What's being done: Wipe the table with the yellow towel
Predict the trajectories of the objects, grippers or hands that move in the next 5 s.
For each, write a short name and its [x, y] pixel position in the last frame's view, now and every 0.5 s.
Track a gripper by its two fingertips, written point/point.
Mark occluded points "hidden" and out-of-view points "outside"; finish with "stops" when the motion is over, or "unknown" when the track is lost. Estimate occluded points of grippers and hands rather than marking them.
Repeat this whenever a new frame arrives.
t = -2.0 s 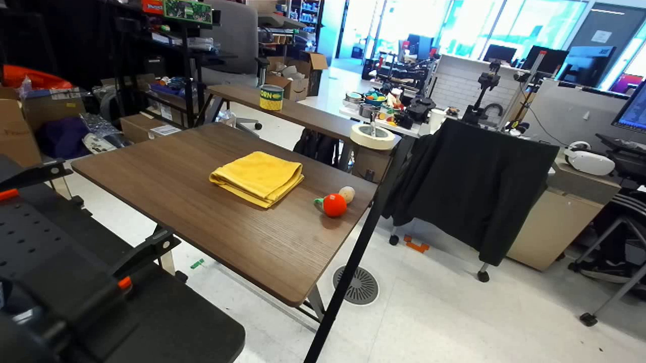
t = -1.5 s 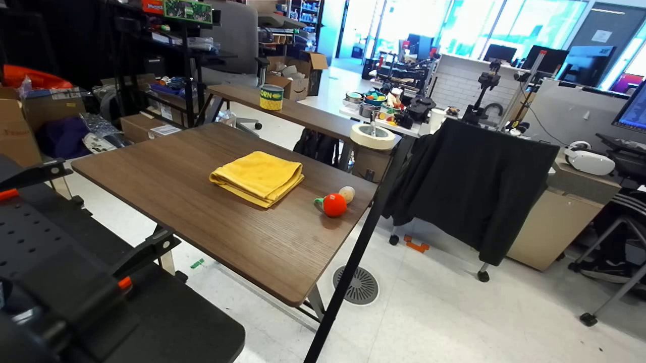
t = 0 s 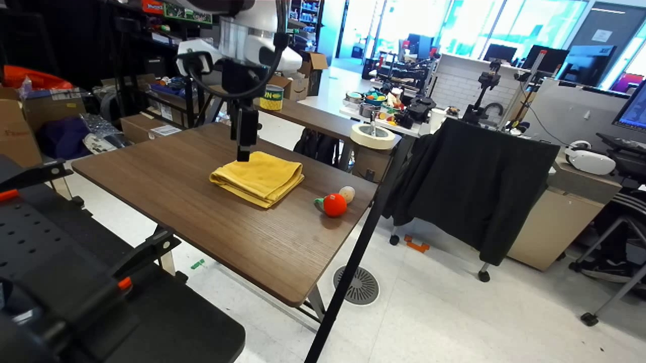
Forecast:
yellow towel: [257, 178] [257, 178] [257, 178] [257, 178] [257, 178] [257, 178] [257, 178] [258, 179] [285, 187] [297, 183] [254, 159]
red toy tomato: [333, 205] [333, 205] [333, 205] [333, 205] [333, 205] [333, 205] [333, 205] [333, 205] [340, 209] [351, 214] [353, 211]
beige egg: [346, 195] [346, 195] [346, 195] [346, 195] [346, 195] [346, 195] [346, 195] [346, 195] [354, 199] [371, 261] [401, 314]
gripper: [244, 161]/[237, 142] [243, 168]/[234, 149] [246, 177]/[221, 156] [242, 180]/[212, 161] [274, 173]/[242, 159] [283, 165]/[255, 152] [288, 165]/[261, 154] [276, 185]/[253, 174] [304, 188]/[282, 177] [333, 197]/[314, 184] [257, 155]/[238, 141]

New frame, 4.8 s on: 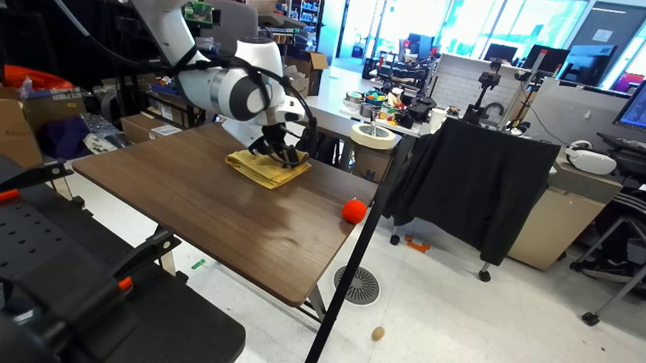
yellow towel: [268, 166] [244, 154] [226, 146] [224, 145] [224, 145] [225, 146] [239, 156] [232, 170] [180, 172] [151, 186] [151, 186]
beige egg: [378, 334] [424, 298] [463, 271] [470, 264] stops
gripper: [288, 174]/[269, 160] [253, 144]/[236, 130] [327, 193]/[310, 178] [302, 161]/[281, 148] [256, 128]/[233, 115] [236, 154]/[214, 141] [261, 170]/[240, 158] [247, 178]/[221, 165] [149, 183]/[110, 169] [148, 188]/[100, 175] [171, 135]/[125, 125]

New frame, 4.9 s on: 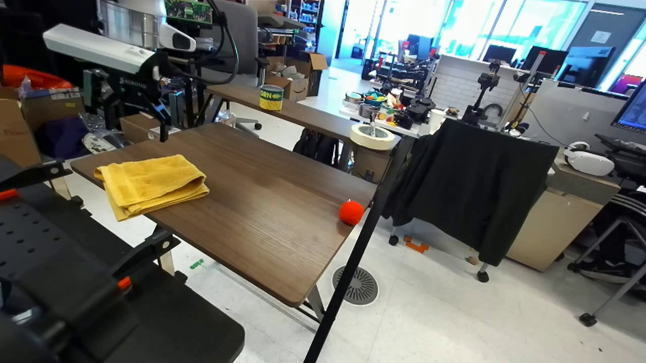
yellow towel: [151, 186] [151, 186] [151, 186] [151, 186] [146, 184] [133, 181] [150, 192] [209, 233] [196, 209] [193, 183] [228, 199]
gripper: [162, 141]/[113, 130] [176, 139]/[133, 129] [179, 140]/[137, 130] [181, 142]/[138, 133] [183, 189]/[144, 180] [163, 180]/[123, 173] [175, 193]/[136, 185] [251, 259]/[214, 246] [226, 223]/[192, 212] [203, 183]/[173, 175] [266, 230]/[239, 216]

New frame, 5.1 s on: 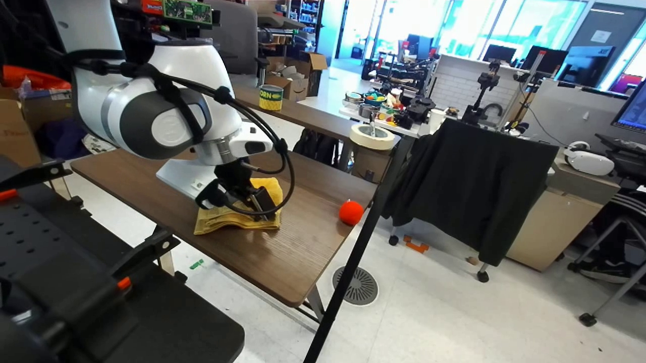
yellow towel: [239, 206] [218, 180] [214, 174] [215, 173] [215, 172] [215, 172] [233, 180] [278, 197] [270, 183] [211, 157] [221, 154]
gripper: [263, 224]/[235, 210] [235, 187]/[208, 175] [240, 188]/[213, 176] [283, 184]/[263, 169] [261, 147]/[239, 135] [229, 163]/[205, 152] [235, 171]/[212, 160] [292, 200]/[273, 187] [286, 190]/[270, 176] [224, 163]/[207, 149] [237, 157]/[219, 144]

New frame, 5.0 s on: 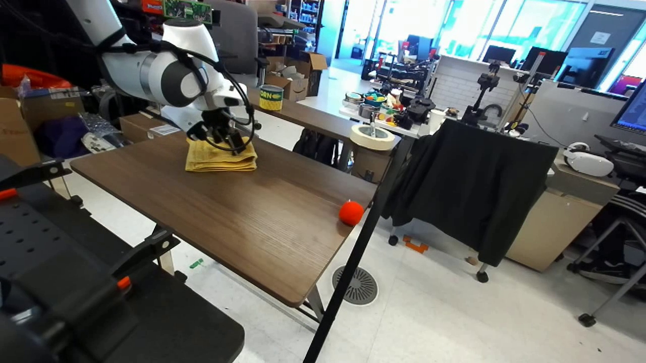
yellow towel: [221, 154] [237, 165] [253, 176] [223, 180] [235, 200] [252, 217] [243, 210] [235, 202] [235, 198] [235, 193] [218, 177]
gripper: [237, 157]/[219, 144] [315, 186]/[295, 173] [270, 178]/[246, 168] [234, 179]/[208, 171] [263, 207]/[239, 197] [263, 214]/[239, 204] [195, 186]/[166, 177] [205, 184]/[177, 176] [288, 217]/[263, 204] [237, 192]/[213, 179] [264, 151]/[239, 139]

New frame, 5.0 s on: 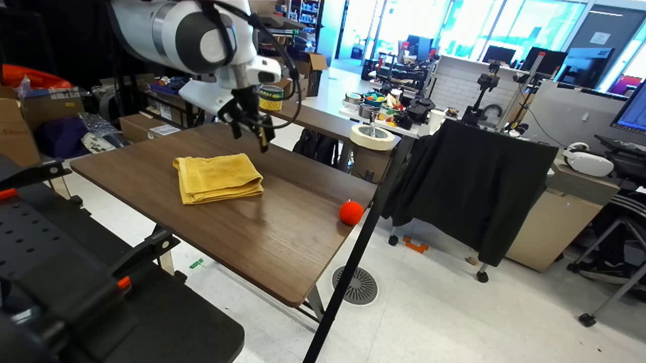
red toy tomato: [351, 212] [351, 212] [354, 210] [356, 208] [354, 208] [353, 207] [353, 207] [353, 207] [349, 204] [325, 180] [263, 136]
gripper: [264, 151]/[239, 139] [347, 147]/[322, 135] [362, 196]/[340, 181] [343, 221]/[325, 206] [341, 215]/[324, 202] [349, 195]/[329, 180] [361, 197]/[341, 180] [366, 208]/[346, 190] [359, 221]/[346, 207] [328, 190]/[322, 183] [241, 135]/[235, 130]

